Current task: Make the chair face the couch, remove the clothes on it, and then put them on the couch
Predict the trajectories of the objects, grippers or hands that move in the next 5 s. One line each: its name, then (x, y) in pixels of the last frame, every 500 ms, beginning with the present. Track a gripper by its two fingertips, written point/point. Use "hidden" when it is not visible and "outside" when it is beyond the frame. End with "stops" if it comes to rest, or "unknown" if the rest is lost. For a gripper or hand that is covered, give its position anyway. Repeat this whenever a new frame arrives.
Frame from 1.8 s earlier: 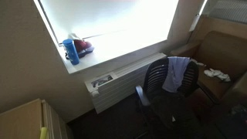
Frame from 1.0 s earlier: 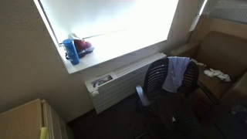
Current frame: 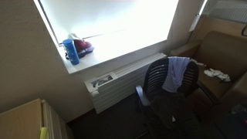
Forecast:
light blue shirt: (176, 73) (176, 73) (176, 73) (176, 73) (176, 73) (176, 73) (176, 73) (176, 73) (175, 73) (171, 73) (169, 72)
gripper: outside outside outside/(233, 91) (240, 89)/(228, 93) (230, 93)/(220, 99) (228, 93)/(219, 98) (219, 94)/(210, 98) (217, 95)/(207, 99) (214, 96)/(208, 98) (210, 86)/(205, 89) (206, 77)/(202, 82)

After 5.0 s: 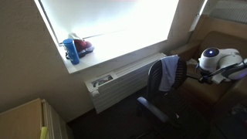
black office chair: (173, 102) (175, 101) (179, 99) (182, 97) stops
light blue shirt: (169, 72) (168, 70) (176, 68) (183, 65) (185, 65) stops
black garment with white tag: (169, 107) (172, 105) (177, 102) (181, 99) stops
gripper: (206, 77)/(202, 82) (206, 71)/(202, 76) (212, 74)/(206, 78) (195, 79)/(193, 80) (193, 76)/(190, 78) (189, 80)/(183, 85) (187, 82)/(180, 88) (181, 85)/(175, 88) (180, 94)/(174, 96) (179, 90)/(173, 92) (180, 91)/(173, 95)

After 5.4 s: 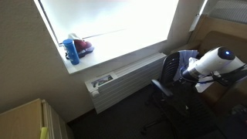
light blue shirt: (186, 66) (186, 66) (187, 66) (187, 66) (186, 66) (183, 65) (181, 65) (176, 66) (170, 69) (166, 73) (164, 76)
black garment with white tag: (181, 98) (181, 98) (181, 98) (181, 98) (181, 98) (182, 98) (185, 99) (187, 99) hidden hidden hidden
gripper: (179, 81)/(172, 85) (177, 82)/(170, 85) (172, 86)/(164, 85) (167, 90)/(159, 90) (166, 92)/(161, 93) (169, 95)/(165, 97) (184, 100)/(182, 104) (203, 108)/(203, 114) (220, 112)/(225, 118) (224, 103)/(231, 108) (209, 91)/(216, 95)

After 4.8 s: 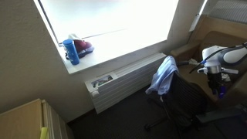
light blue shirt: (164, 76) (165, 76) (164, 76) (164, 76) (164, 76) (164, 76) (165, 76) (165, 76) (165, 75) (174, 60) (200, 35)
gripper: (214, 94)/(220, 97) (200, 89)/(205, 92) (191, 88)/(193, 89) (190, 87)/(191, 89) (188, 90)/(189, 94) (187, 88)/(187, 93) (178, 82)/(178, 88) (173, 74)/(173, 78) (177, 65)/(177, 65) (191, 29)/(191, 29) outside

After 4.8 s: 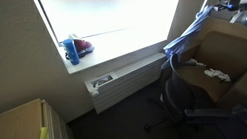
light blue shirt: (185, 37) (222, 31) (233, 39) (204, 69) (202, 72) stops
gripper: (209, 8)/(209, 8) outside outside outside outside outside (229, 13)/(226, 11) (227, 19)/(224, 17) (218, 35)/(216, 36) (222, 49)/(223, 50) (220, 59)/(221, 59)

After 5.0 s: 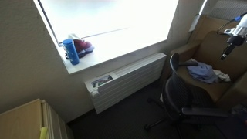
black garment with white tag: (185, 99) (185, 99) (185, 99) (185, 99) (185, 99) (185, 99) (185, 99) (185, 99) (185, 98) (185, 95) (186, 83)
gripper: (220, 59)/(221, 59) (213, 80)/(217, 85) (201, 76)/(203, 83) (200, 80)/(203, 86) (193, 90)/(197, 98) (189, 88)/(192, 96) (187, 90)/(188, 98) (182, 96)/(183, 102) (179, 95)/(179, 98) (180, 89)/(180, 90) (188, 66)/(187, 67)

